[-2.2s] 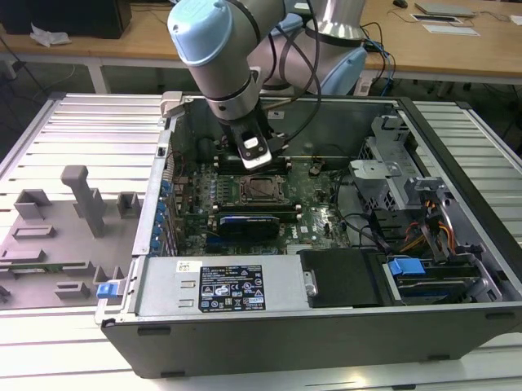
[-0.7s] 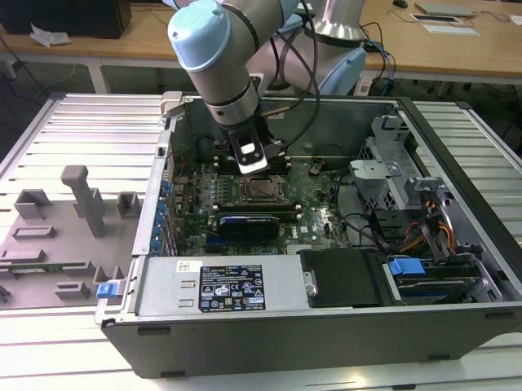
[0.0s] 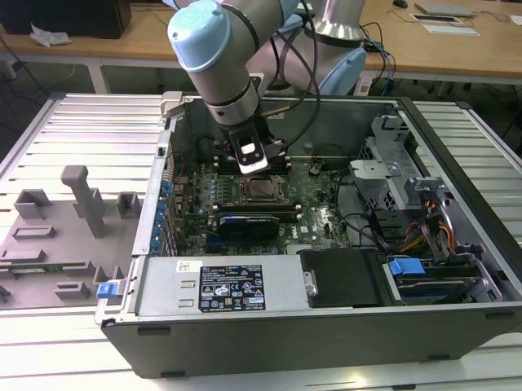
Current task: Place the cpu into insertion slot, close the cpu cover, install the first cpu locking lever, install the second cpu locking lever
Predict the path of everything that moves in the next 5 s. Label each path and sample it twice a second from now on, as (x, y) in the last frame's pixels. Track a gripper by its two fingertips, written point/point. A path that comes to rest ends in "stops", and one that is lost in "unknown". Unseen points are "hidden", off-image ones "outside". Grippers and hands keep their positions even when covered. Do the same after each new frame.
gripper: (267, 173)/(267, 173) (268, 173)/(267, 173) (268, 171)/(267, 171) (268, 170)/(268, 170) (267, 172)/(267, 172) (266, 175)/(266, 175) (264, 175)/(264, 175) (262, 176)/(262, 176) (252, 181)/(252, 181) stops

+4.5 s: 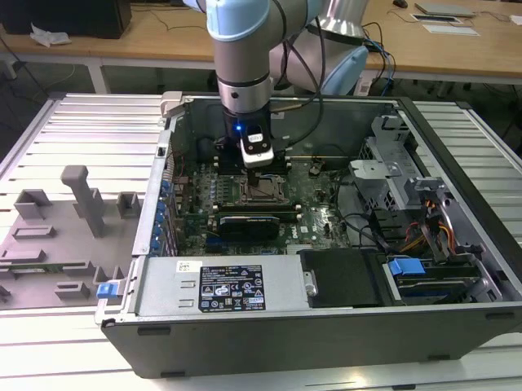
gripper: (253, 182)/(252, 182) (256, 183)/(255, 183) (256, 179)/(255, 179) (257, 179)/(256, 179) (260, 179)/(259, 179) stops

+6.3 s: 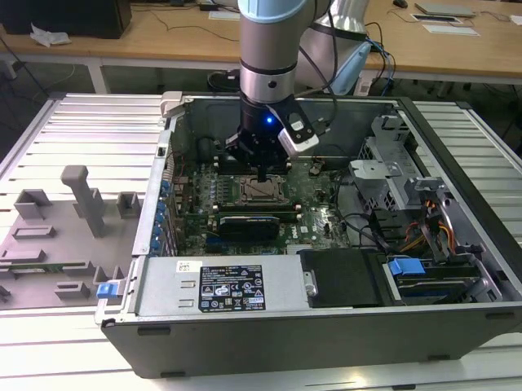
gripper: (262, 178)/(261, 178) (263, 181)/(263, 181) (265, 181)/(264, 181) (265, 181)/(264, 181) (265, 181)/(264, 181) (265, 181)/(264, 181) (265, 181)/(264, 181) (265, 180)/(265, 180) (265, 183)/(265, 183) (265, 185)/(265, 185) (265, 189)/(265, 189)

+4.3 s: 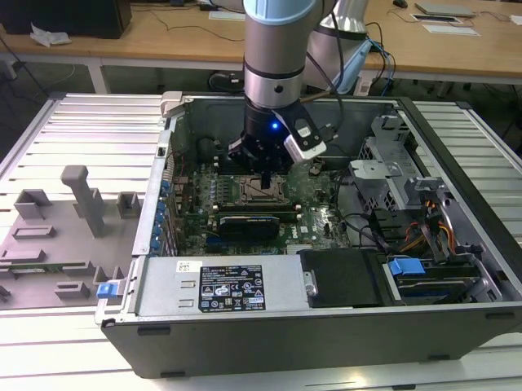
gripper: (265, 185)/(265, 185) (265, 187)/(265, 187) (265, 191)/(264, 191) (262, 192)/(261, 192) (259, 193)/(259, 193) (257, 195)/(256, 195) (254, 195)/(254, 195) (253, 195)/(253, 195) (251, 195)/(250, 195) (247, 197)/(247, 197) (245, 197)/(245, 197)

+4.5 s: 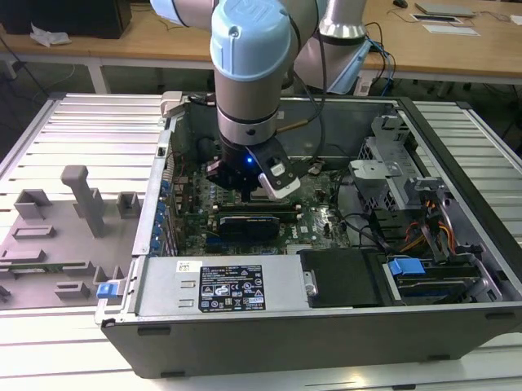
gripper: (247, 197)/(247, 197) (245, 197)/(245, 197) (245, 199)/(245, 200) (242, 200)/(241, 200) (241, 201)/(241, 201) (240, 200)/(239, 200) (238, 200)/(238, 200) (237, 200)/(237, 200) (237, 198)/(237, 198) (237, 195)/(237, 195) (244, 195)/(244, 195)

